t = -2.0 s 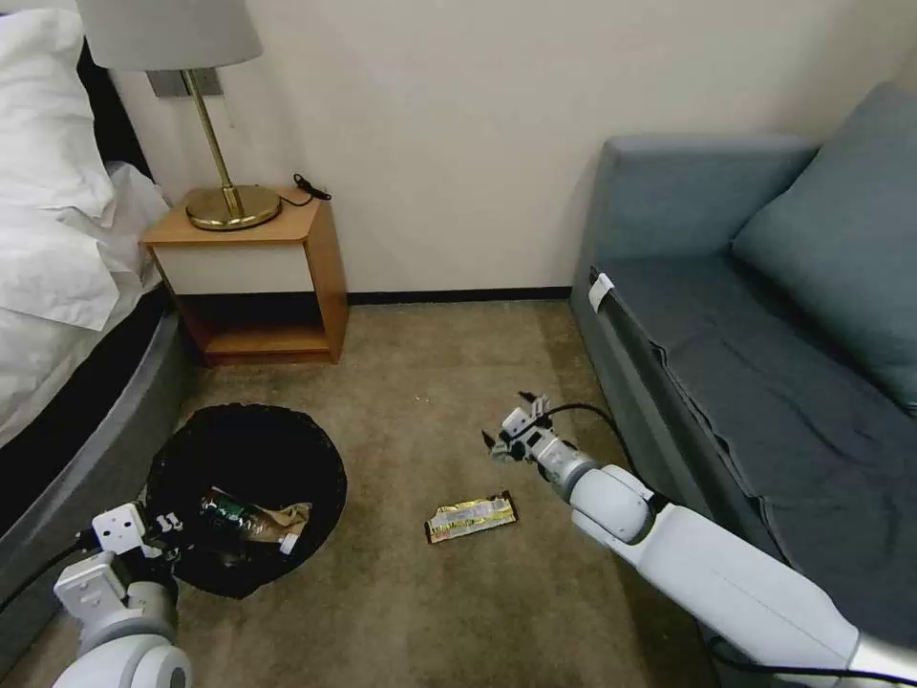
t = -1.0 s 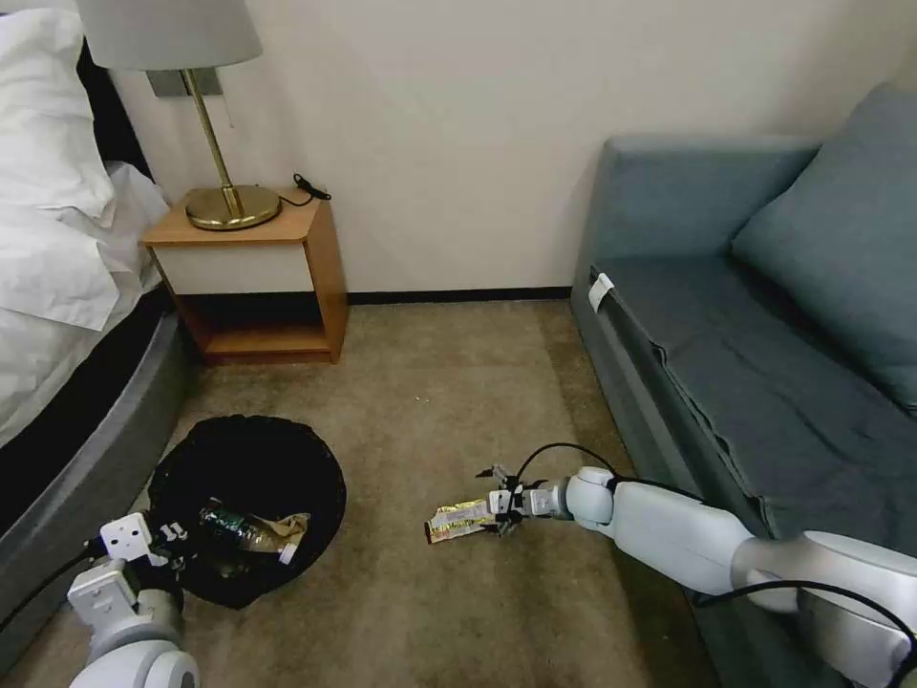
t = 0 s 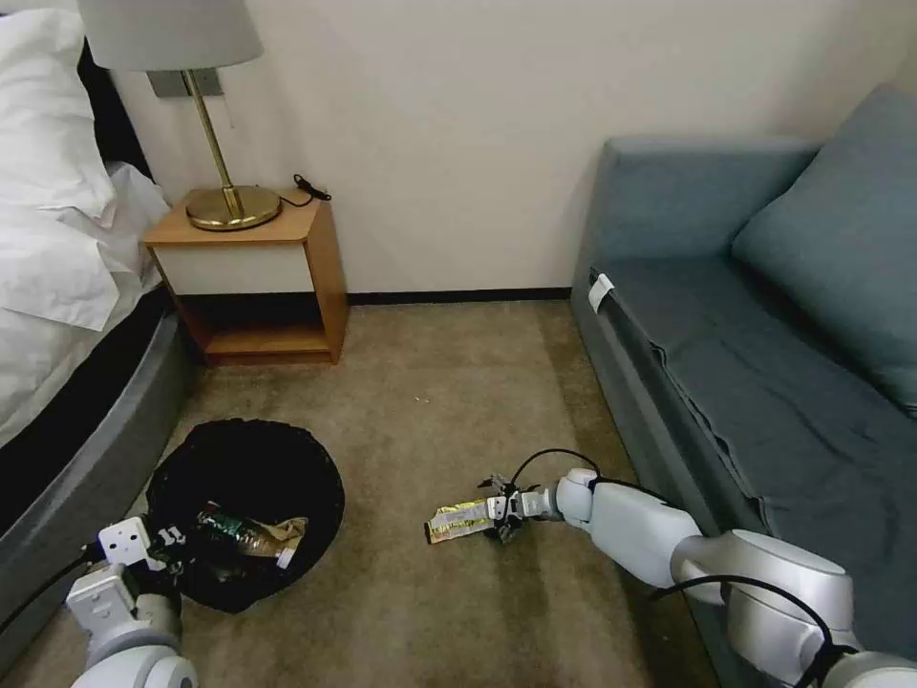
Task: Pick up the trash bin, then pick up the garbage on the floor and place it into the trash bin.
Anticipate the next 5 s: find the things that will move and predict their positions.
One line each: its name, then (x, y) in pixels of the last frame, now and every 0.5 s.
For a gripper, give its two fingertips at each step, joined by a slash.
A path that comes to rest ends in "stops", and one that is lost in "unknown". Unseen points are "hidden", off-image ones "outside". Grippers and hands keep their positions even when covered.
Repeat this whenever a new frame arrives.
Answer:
yellow snack wrapper: (471, 517) (467, 520) (465, 516) (463, 513) (461, 509) (459, 508) (457, 507) (456, 501) (456, 489) (456, 477) (454, 454)
robot's right gripper: (485, 486)/(490, 532) (488, 491)/(494, 537) (489, 497)/(494, 544) (481, 474)/(481, 520) (484, 474)/(483, 521) (477, 478)/(478, 524) (476, 483)/(477, 519) (474, 499)/(474, 511) (469, 500)/(469, 501) (475, 483)/(475, 483) (482, 463)/(482, 463)

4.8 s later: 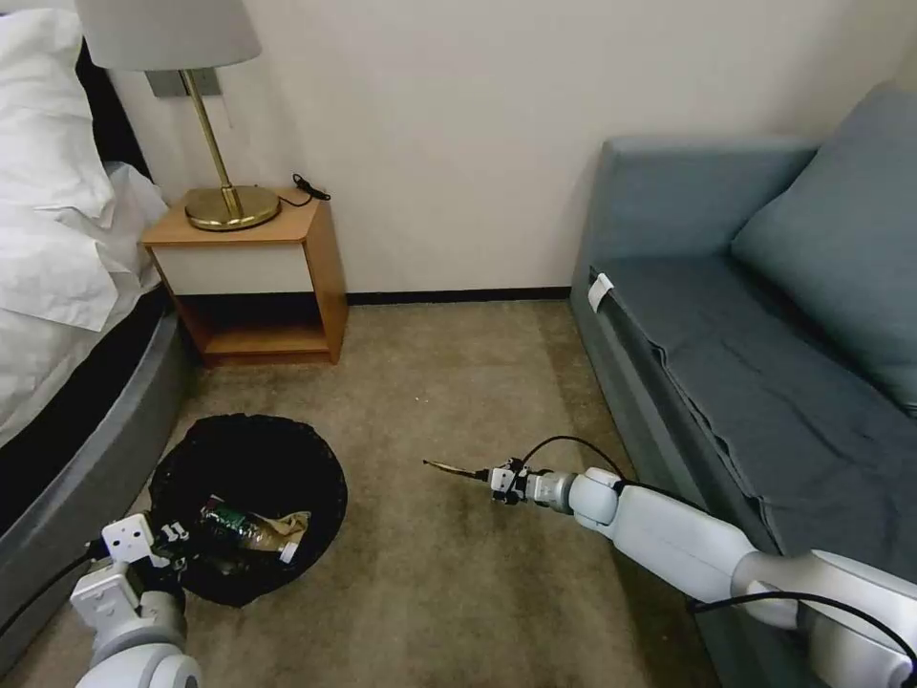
trash bin with black liner: (248, 509) (252, 512) (256, 514) (257, 510) (261, 507) (270, 510) (285, 522) (294, 541) stops
yellow snack wrapper: (456, 470) (444, 431) (386, 405) (283, 428) (249, 486) (271, 517) (295, 529) (304, 547) (299, 552) stops
plastic bottle with green label: (248, 529) (252, 532) (256, 534) (257, 530) (262, 527) (266, 527) hidden hidden hidden hidden hidden
robot's left gripper: (164, 514)/(166, 513) (171, 516)/(173, 516) (175, 518)/(177, 517) (174, 513)/(176, 512) (185, 513)/(186, 512) (188, 511)/(190, 510) (215, 535)/(217, 534) (226, 563)/(228, 562) (198, 548)/(230, 527) (189, 474)/(261, 465) (185, 456)/(263, 449)
robot's right gripper: (481, 473)/(481, 473) (475, 434)/(475, 434) (411, 394)/(411, 394) (319, 454)/(319, 455) (278, 483)/(278, 484) (282, 446)/(273, 474) (390, 307)/(352, 364) (443, 331)/(396, 387) (471, 325)/(420, 376) (552, 306)/(488, 338) (712, 307)/(625, 314)

